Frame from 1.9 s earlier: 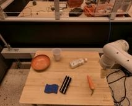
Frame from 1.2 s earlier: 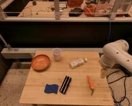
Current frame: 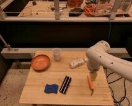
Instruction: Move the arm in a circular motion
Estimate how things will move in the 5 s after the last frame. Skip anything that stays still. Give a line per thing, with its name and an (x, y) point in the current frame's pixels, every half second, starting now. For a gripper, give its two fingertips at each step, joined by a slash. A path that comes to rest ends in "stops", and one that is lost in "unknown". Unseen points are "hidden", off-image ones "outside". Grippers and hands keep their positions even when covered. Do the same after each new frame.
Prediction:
robot's right gripper: (92, 80)/(87, 64) (89, 80)/(83, 65) (86, 79)/(80, 64) (80, 78)/(74, 64) (77, 77)/(71, 63) (74, 73)/(69, 60) (74, 70)/(69, 57) (76, 68)/(71, 55) (78, 67)/(73, 54) (80, 67)/(75, 54) (85, 67)/(81, 54)

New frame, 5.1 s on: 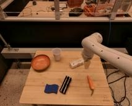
robot's right gripper: (86, 68)/(81, 55) (90, 69)/(86, 56) (92, 71)/(88, 57) (93, 75)/(89, 61) (90, 77)/(85, 63) (89, 78)/(83, 64) (85, 79)/(78, 65) (81, 78)/(74, 65) (78, 77)/(72, 64) (77, 76)/(71, 63) (76, 75)/(70, 62)

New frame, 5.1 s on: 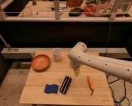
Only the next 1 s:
robot's right gripper: (76, 75)/(70, 62) (76, 73)/(70, 60) (78, 70)/(72, 58)

